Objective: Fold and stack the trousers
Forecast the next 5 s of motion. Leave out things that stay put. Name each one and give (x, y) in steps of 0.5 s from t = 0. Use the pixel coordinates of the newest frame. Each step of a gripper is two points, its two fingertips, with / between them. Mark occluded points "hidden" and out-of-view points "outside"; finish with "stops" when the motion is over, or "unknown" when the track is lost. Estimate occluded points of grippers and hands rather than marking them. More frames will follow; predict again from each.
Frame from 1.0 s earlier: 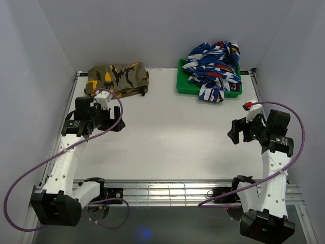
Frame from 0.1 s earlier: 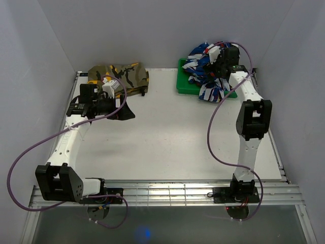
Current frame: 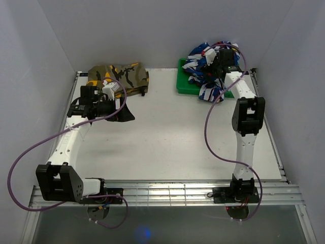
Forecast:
blue, white and red patterned trousers: (213, 69) (213, 69) (215, 62) (220, 29) (220, 28) (203, 75) (185, 121) (177, 131) (173, 128) (169, 125) (165, 125)
robot's left gripper: (123, 117)/(134, 118) (120, 119)/(132, 120) (119, 118)/(131, 118) (114, 115)/(127, 114) (107, 108)/(120, 106) (104, 104)/(118, 105) (110, 122)/(122, 129) (138, 138)/(145, 151) (153, 140)/(162, 148) (126, 125)/(126, 125) (100, 112)/(100, 112)
robot's right gripper: (207, 77)/(217, 68) (206, 78)/(215, 69) (213, 66)/(214, 65) (236, 4)/(239, 3) outside (188, 97)/(189, 94) (173, 121)/(174, 120) (195, 116)/(206, 114) (202, 137)/(214, 134) (213, 133)/(213, 133) (222, 125)/(223, 124)

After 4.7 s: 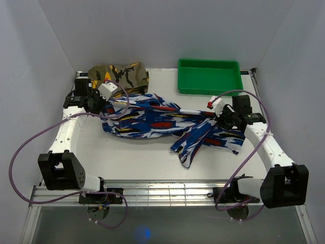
blue, white and red patterned trousers: (168, 124) (164, 125) (161, 126) (160, 126) (160, 125) (158, 122) (158, 122) (164, 142) (164, 142) (163, 142) (161, 139)
robot's left gripper: (100, 109)/(100, 109) (103, 119)/(103, 119) (96, 120)/(96, 120) (98, 125)/(98, 125) (94, 126)/(94, 126) (80, 111)/(80, 111) (79, 112)/(79, 112) (78, 135)/(85, 142) (77, 127)/(86, 129) (88, 139)/(96, 140) (82, 113)/(82, 113)
robot's right gripper: (220, 124)/(221, 123) (223, 130)/(228, 122) (225, 131)/(236, 127) (202, 142)/(211, 143) (209, 134)/(209, 134) (248, 114)/(248, 114) (255, 133)/(255, 133) (263, 147)/(270, 132) (227, 124)/(235, 114) (220, 132)/(224, 126) (244, 114)/(244, 114)

